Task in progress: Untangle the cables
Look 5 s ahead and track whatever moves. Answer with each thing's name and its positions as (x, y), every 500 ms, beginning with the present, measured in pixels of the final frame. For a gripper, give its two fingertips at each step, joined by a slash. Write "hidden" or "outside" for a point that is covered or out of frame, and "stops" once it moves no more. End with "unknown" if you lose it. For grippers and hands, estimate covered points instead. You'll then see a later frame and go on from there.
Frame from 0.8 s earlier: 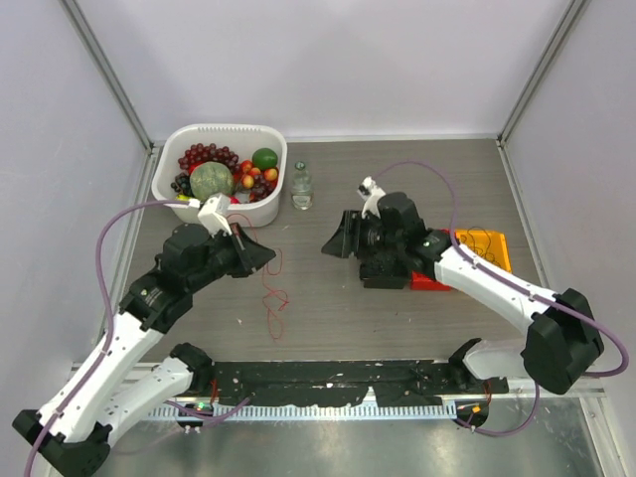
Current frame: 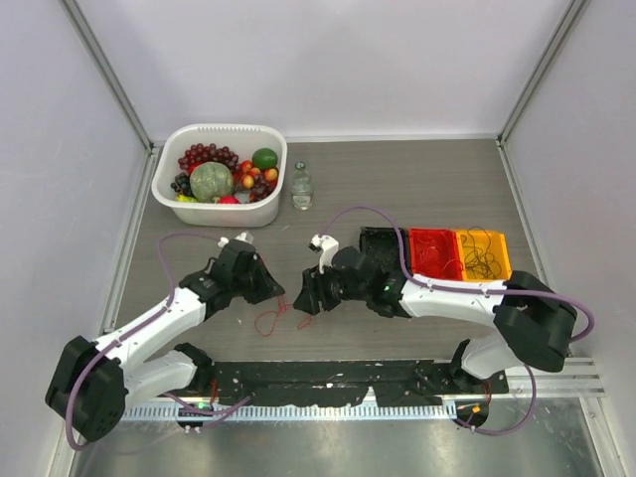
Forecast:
thin red cable: (279, 311) (282, 312) (284, 312) (284, 310) (283, 313) (281, 320) (278, 324) (282, 311) (345, 239) hidden hidden
robot's left gripper: (281, 290)/(282, 289) (283, 298)/(289, 294) (256, 297)/(281, 281) (215, 275)/(241, 261) (207, 277)/(234, 263) stops
robot's right gripper: (295, 305)/(307, 297) (294, 309)/(307, 301) (294, 289)/(310, 281) (277, 286)/(300, 277) (271, 298)/(290, 288) (262, 319)/(281, 301) (267, 316)/(271, 311) (284, 304)/(284, 304) (345, 197)/(345, 197) (441, 179)/(441, 179) (462, 228)/(462, 228)

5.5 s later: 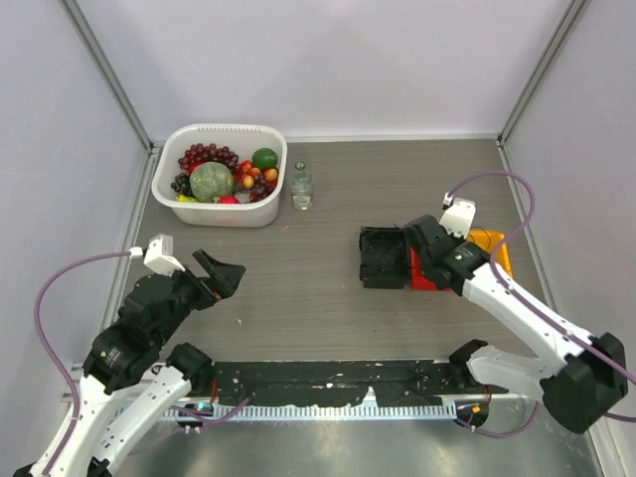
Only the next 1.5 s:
robot's right gripper: (446, 252)/(446, 252) (435, 260)/(438, 261) (431, 244)/(453, 250) (433, 219)/(461, 226)

